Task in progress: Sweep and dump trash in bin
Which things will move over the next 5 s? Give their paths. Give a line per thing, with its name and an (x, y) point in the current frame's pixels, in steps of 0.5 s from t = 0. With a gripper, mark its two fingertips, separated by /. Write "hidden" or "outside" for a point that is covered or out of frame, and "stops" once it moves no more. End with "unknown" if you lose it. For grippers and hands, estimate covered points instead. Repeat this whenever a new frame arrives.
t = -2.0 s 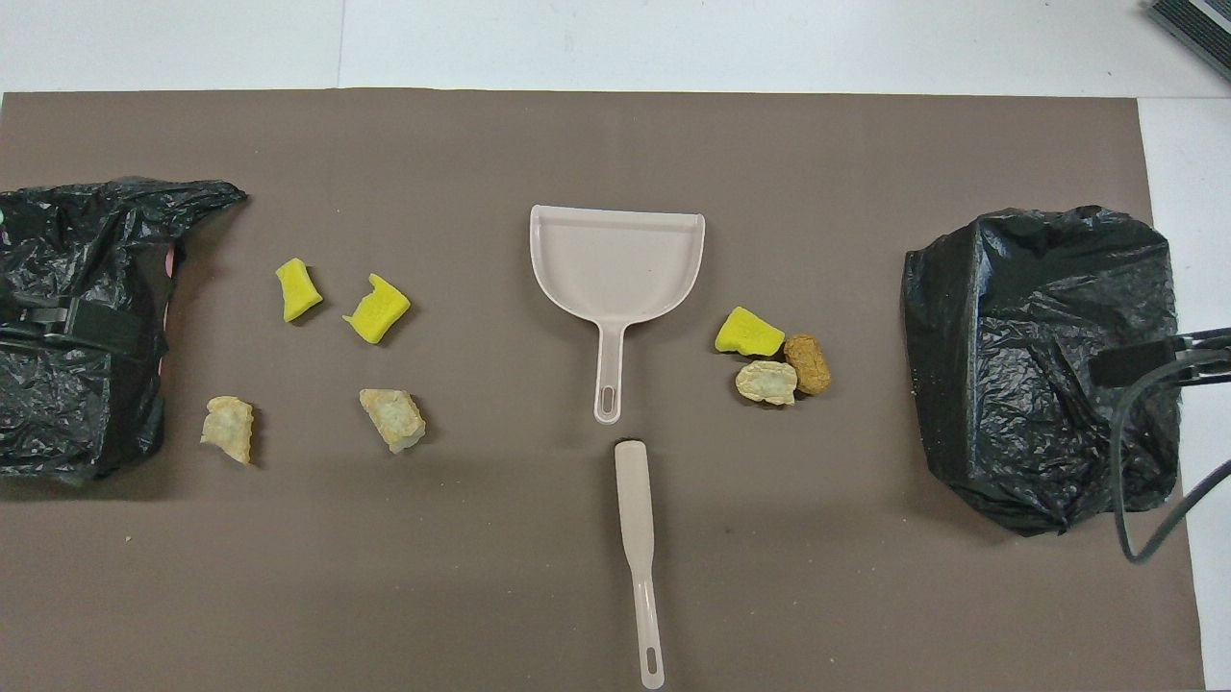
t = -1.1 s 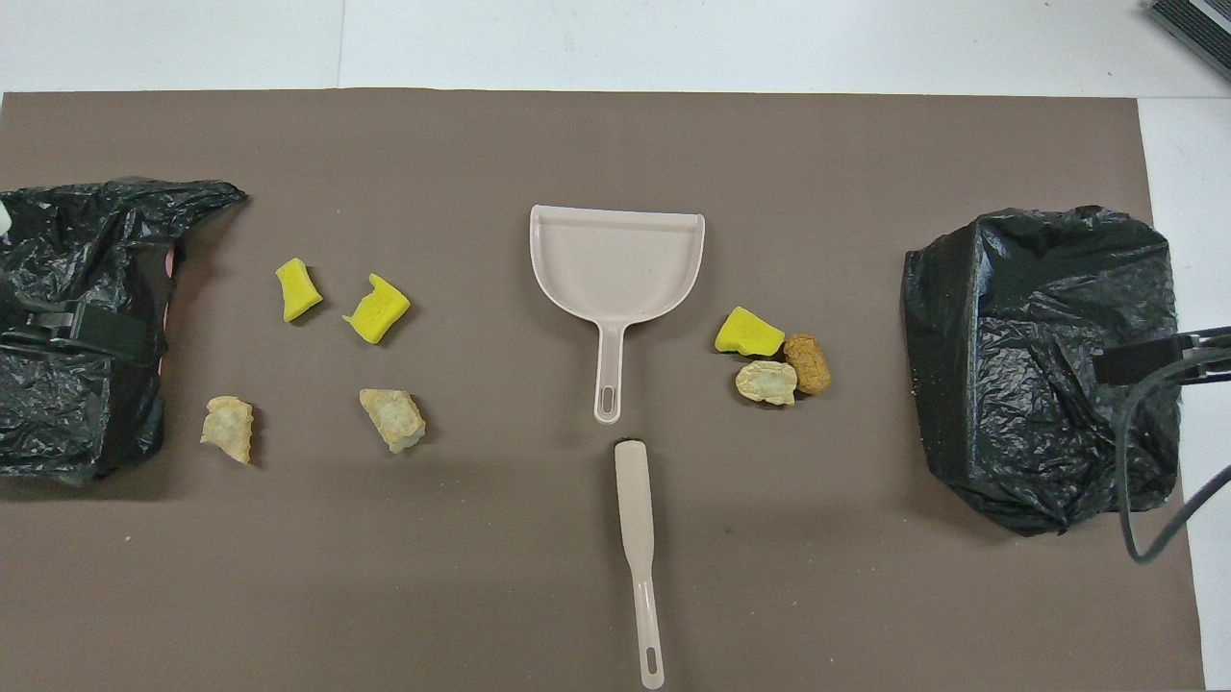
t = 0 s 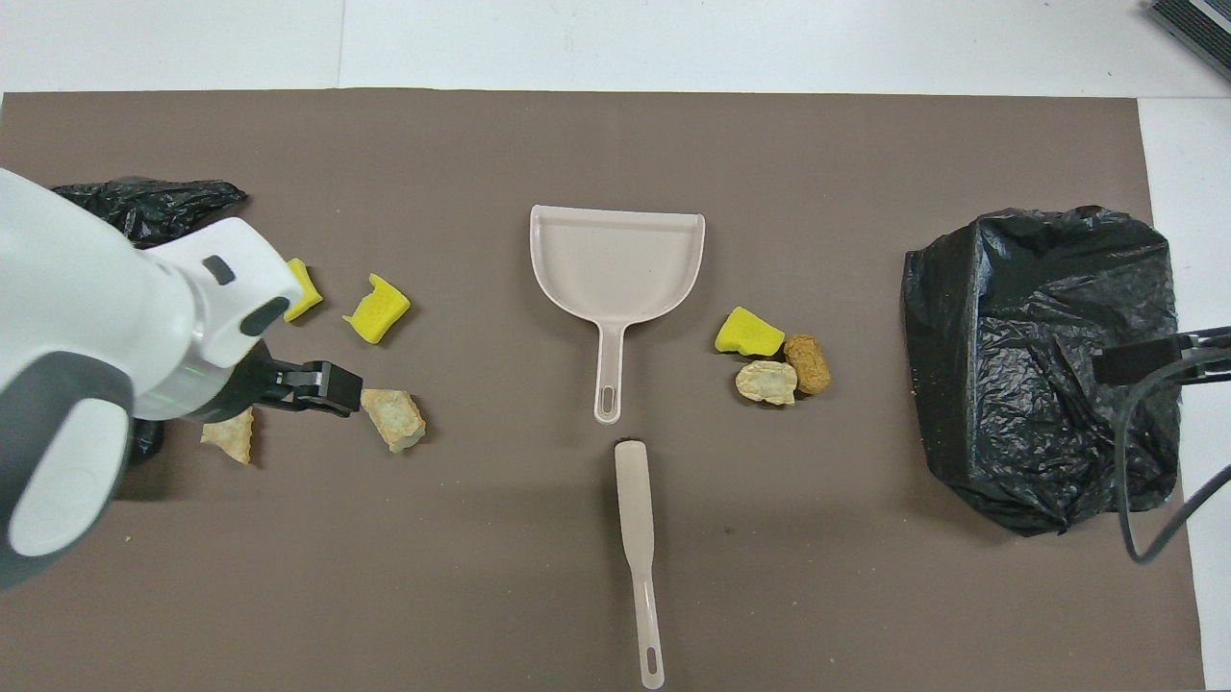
beige hand brush: (639, 556) (639, 556) (639, 556) (639, 556) (639, 556) (636, 554) (619, 543) (554, 519) (457, 464) (371, 429) (233, 446)
robot's left gripper: (338, 402)/(238, 398) (518, 479)/(420, 480) (616, 540)/(526, 545) (678, 579)/(599, 584) (688, 603)/(612, 604) (680, 602)/(625, 605) (647, 588)/(627, 591) (578, 562)/(557, 567) (479, 494)/(458, 502) (354, 464)/(333, 474) (232, 483)/(210, 496)
robot's right gripper: (1215, 355)/(1104, 367) (1216, 355)/(1104, 367) (1215, 355)/(1103, 367) (1214, 355)/(1102, 367) (1213, 354)/(1101, 367) (1213, 354)/(1101, 367) (1202, 367)/(1092, 381) (1196, 368)/(1085, 383) (1083, 358)/(978, 372) (846, 332)/(760, 329) (707, 352)/(633, 348)

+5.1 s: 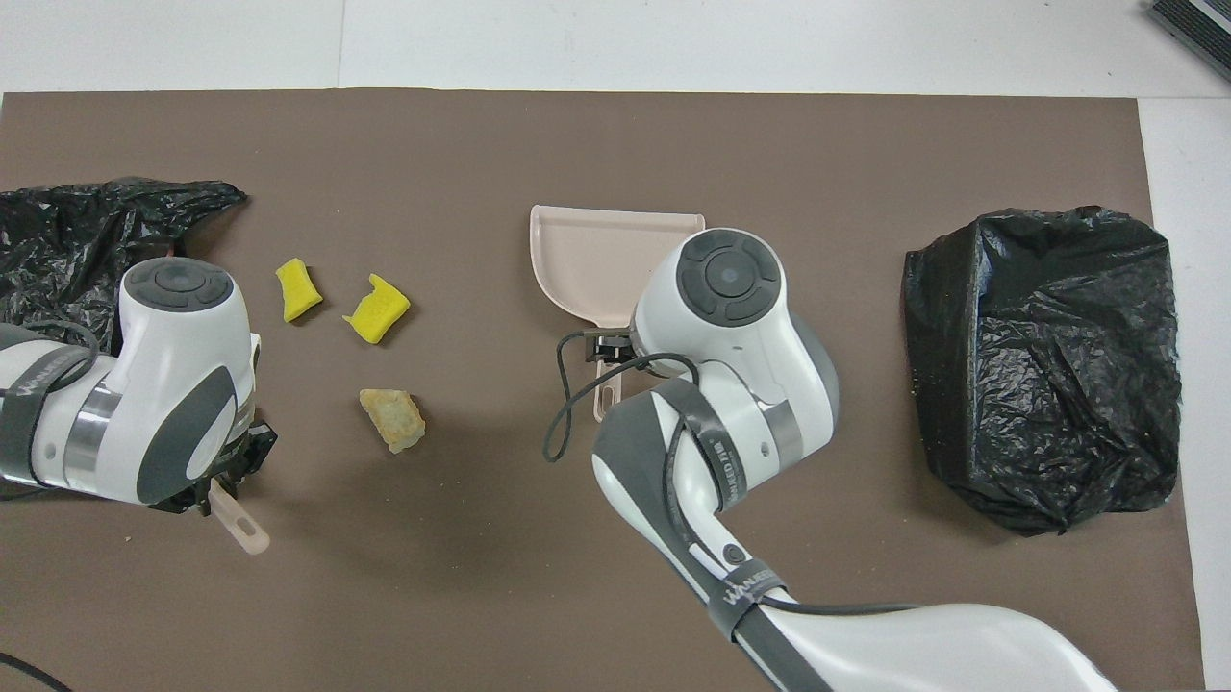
beige dustpan: (615, 281) (615, 281) (615, 281) (625, 277) (617, 324) (583, 411) (577, 434) (571, 433) (563, 434) stops
beige hand brush: (190, 454) (223, 445) (288, 425) (304, 395) (247, 361) (215, 332) (215, 314) (254, 313) (330, 342) (378, 375) (445, 420)
small yellow sponge piece: (298, 288) (298, 288) (303, 284) (301, 275) (290, 271) (290, 271) (290, 271) (313, 286) (374, 330) (421, 367) (488, 410)
notched yellow sponge piece: (377, 308) (377, 308) (380, 305) (386, 298) (389, 294) (389, 294) (389, 294) (393, 299) (422, 316) (471, 331) (526, 348)
tan crumpled chunk: hidden hidden (311, 386) (364, 351) (369, 348) (369, 348) (369, 348) (371, 353) (384, 376) (415, 409) (471, 450)
tan wedge-shaped chunk: (392, 417) (392, 417) (399, 415) (407, 410) (406, 408) (406, 408) (406, 408) (406, 408) (414, 418) (432, 446) (450, 481)
robot's left gripper: (225, 494)/(203, 506) (294, 479)/(273, 489) (341, 450)/(320, 457) (333, 437)/(312, 441) (243, 405)/(222, 408) (219, 372)/(198, 373) (212, 351)/(193, 350) (288, 367)/(270, 362) (348, 405)/(330, 398) (352, 409)/(334, 402) (439, 471)/(421, 463)
robot's right gripper: (677, 361)/(604, 360) (654, 374)/(590, 375) (633, 375)/(609, 376) (684, 347)/(661, 354) (714, 398)/(697, 416) (697, 459)/(688, 483) (693, 476)/(683, 499) (682, 472)/(671, 495) (681, 474)/(670, 497) (672, 478)/(661, 501) (672, 478)/(661, 501)

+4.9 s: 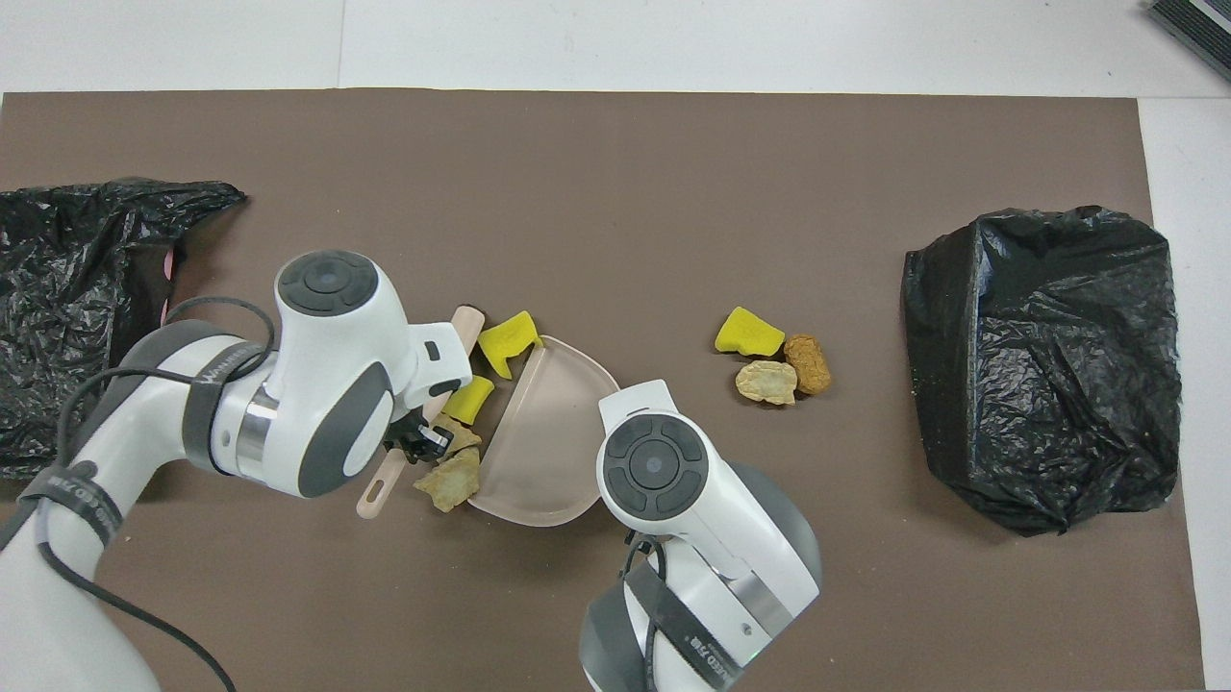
beige dustpan: (558, 440) (558, 440) (558, 440) (558, 440) (558, 440) (558, 440) (558, 440) (581, 410) (632, 381) (934, 345) (1133, 336)
beige hand brush: (425, 404) (494, 461) (437, 415) (369, 415) (428, 486) (519, 504) (444, 467) (410, 451) (420, 455) (508, 523) (542, 554)
small yellow sponge piece: (467, 400) (539, 434) (539, 432) (539, 432) (539, 432) (564, 413) (547, 413) (563, 382) (611, 349) (904, 313) (1105, 309)
notched yellow sponge piece: (508, 340) (571, 367) (542, 354) (542, 354) (542, 354) (542, 354) (542, 354) (567, 316) (622, 278) (915, 236) (1109, 238)
tan crumpled chunk: (452, 438) (519, 481) (517, 479) (517, 479) (522, 479) (579, 452) (579, 457) (602, 429) (650, 403) (943, 371) (1146, 361)
tan wedge-shaped chunk: (450, 481) hidden (465, 498) (465, 498) (477, 501) (573, 488) (563, 500) (579, 477) (622, 451) (915, 419) (1120, 409)
robot's left gripper: (409, 448)/(392, 441) (480, 505)/(462, 496) (428, 465)/(407, 458) (359, 468)/(338, 465) (425, 539)/(405, 536) (528, 548)/(508, 547) (451, 510)/(431, 511) (410, 492)/(390, 493) (474, 522)/(454, 524) (556, 587)/(536, 590) (562, 554)/(504, 567)
robot's right gripper: (672, 478)/(661, 501) (672, 478)/(661, 501) (672, 478)/(661, 501) (672, 478)/(661, 500) (672, 477)/(662, 500) (674, 476)/(663, 499) (673, 476)/(663, 499) (693, 457)/(681, 481) (858, 423)/(841, 448) (1131, 400)/(1115, 426) outside

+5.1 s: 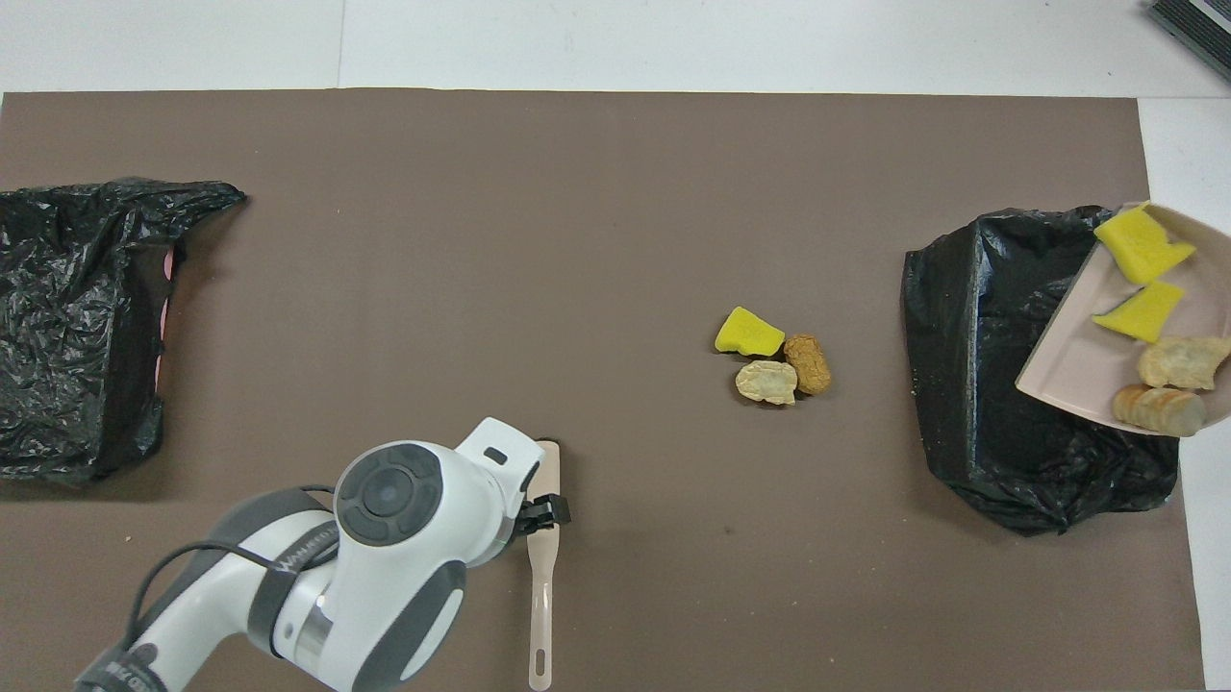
beige dustpan: (1167, 336) (1162, 357) (1151, 366) (1146, 363) (1095, 346) (883, 277) (743, 264) (669, 258) (554, 250) (541, 260) (531, 267)
small yellow sponge piece: (1141, 311) (1095, 350) (1022, 366) (1023, 367) (1022, 367) (1023, 367) hidden (1023, 367) stops
notched yellow sponge piece: (1142, 244) (1094, 295) (1035, 321) (1034, 315) (1029, 300) (1029, 300) hidden (1029, 300) stops
tan crumpled chunk: (1183, 361) (1133, 389) (1045, 400) hidden hidden (1054, 402) hidden (1054, 402) stops
tan wedge-shaped chunk: (1158, 409) (1114, 436) (1023, 448) (1021, 446) (1019, 444) (1019, 444) hidden (1019, 444) stops
robot's left gripper: (547, 518)/(475, 537) (428, 415)/(354, 433) (293, 359)/(215, 367) (201, 332)/(112, 337) (139, 311)/(35, 314) (125, 323)/(17, 321) (119, 323)/(11, 322) (117, 323)/(9, 322) (117, 323)/(8, 322) (123, 323)/(15, 321) (204, 324)/(103, 314)
robot's right gripper: outside outside outside outside outside (992, 373)/(966, 393) (706, 370)/(679, 374) (570, 352)/(545, 352) (545, 358)/(521, 359) (562, 349)/(509, 352) (623, 429)/(533, 437)

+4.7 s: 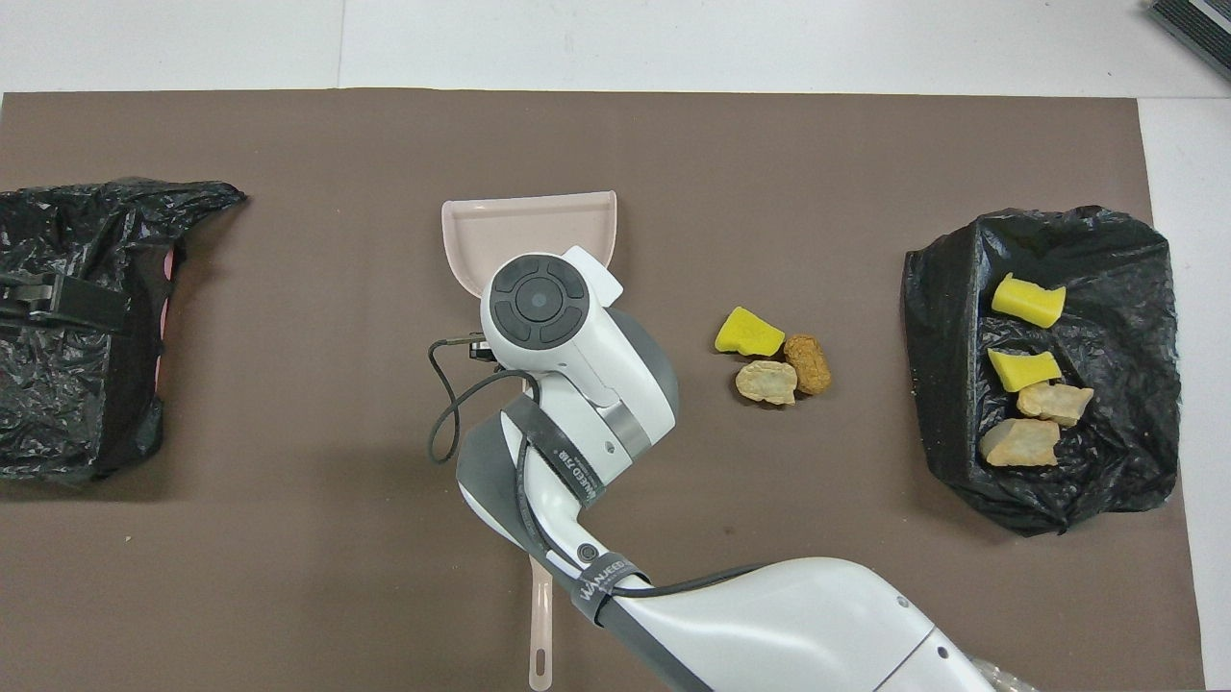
beige dustpan: (531, 267) (531, 267) (531, 267) (531, 267) (531, 267) (531, 267) (535, 266) (531, 247) (519, 234) (520, 255) (527, 304)
beige hand brush: (542, 556) (542, 556) (542, 556) (542, 556) (540, 556) (538, 558) (547, 564) (602, 556) (717, 520) (835, 455) (850, 404)
robot's left gripper: (132, 323)/(24, 320) (290, 319)/(194, 302) (469, 312)/(387, 303) (543, 324)/(469, 317) (567, 349)/(494, 342) (568, 361)/(498, 355) (547, 356)/(523, 355) (509, 325)/(485, 320) (455, 329)/(436, 315) (423, 331)/(411, 310) (421, 342)/(417, 318)
robot's right gripper: (591, 361)/(511, 367) (611, 511)/(521, 525) (588, 592)/(509, 613) (576, 594)/(501, 614) (572, 596)/(509, 613) (552, 600)/(532, 606) (576, 610)/(555, 616) (669, 601)/(645, 606) (792, 555)/(766, 557) (910, 443)/(887, 445) (878, 445)/(857, 447)

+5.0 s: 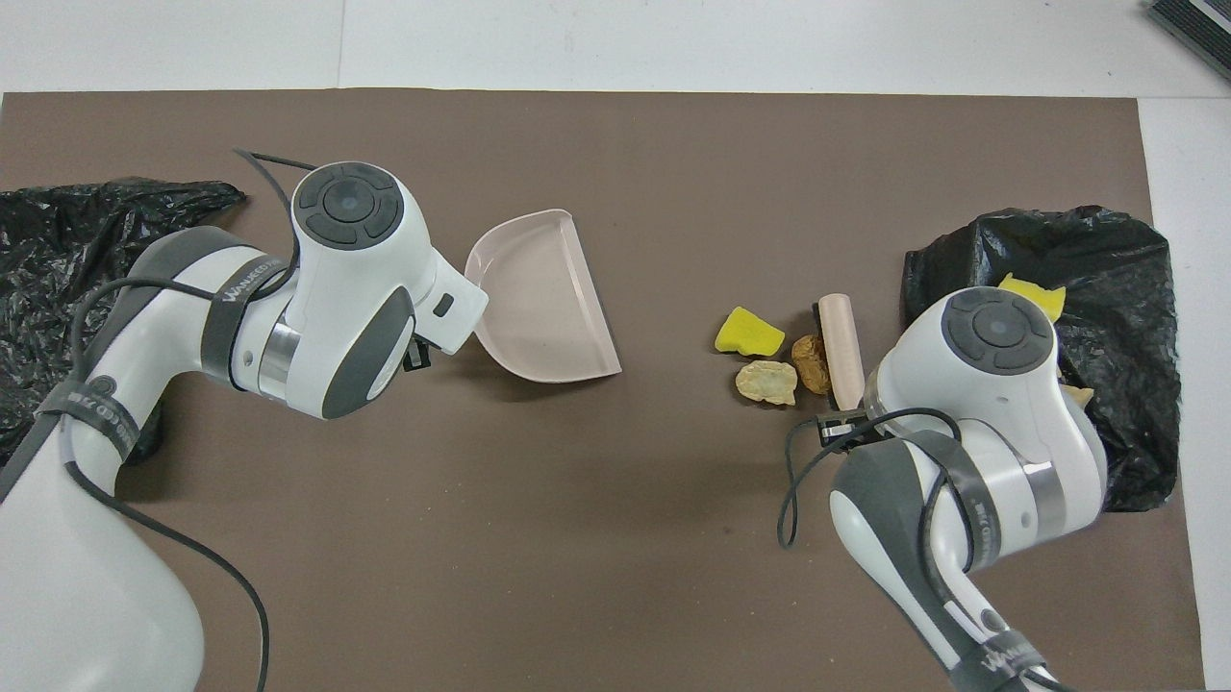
beige dustpan: (527, 304) (566, 356) (577, 361) (577, 363) (577, 363) (574, 360) (570, 356) (546, 339) (500, 309) (373, 270) (213, 262)
beige hand brush: (850, 404) (842, 409) (731, 421) (654, 408) (694, 371) (697, 378) (665, 406) (693, 430) (743, 489) (676, 559) (621, 583)
yellow sponge wedge: (748, 333) (748, 333) (687, 313) (667, 309) (665, 311) (654, 318) (617, 327) (570, 313) (521, 282) (388, 245) (228, 236)
pale oval chunk: (766, 383) (766, 383) (685, 413) (621, 419) (627, 408) (628, 404) (615, 403) (582, 386) (534, 357) (402, 326) (239, 325)
brown nugget: (812, 363) (808, 367) (702, 375) (621, 371) (625, 367) (622, 364) (587, 375) (539, 367) (489, 336) (356, 301) (196, 293)
robot's left gripper: (421, 342)/(417, 318) (452, 376)/(450, 351) (467, 394)/(463, 369) (470, 397)/(466, 373) (471, 399)/(466, 375) (471, 404)/(464, 380) (469, 408)/(461, 385) (451, 393)/(443, 370) (360, 339)/(353, 315) (208, 295)/(203, 268) (49, 296)/(47, 268)
robot's right gripper: (878, 445)/(857, 447) (859, 450)/(839, 451) (748, 466)/(728, 467) (662, 456)/(642, 455) (743, 399)/(721, 399) (759, 406)/(740, 412) (683, 460)/(664, 465) (712, 460)/(689, 461) (774, 599)/(747, 600) (661, 626)/(638, 626) (633, 638)/(612, 639)

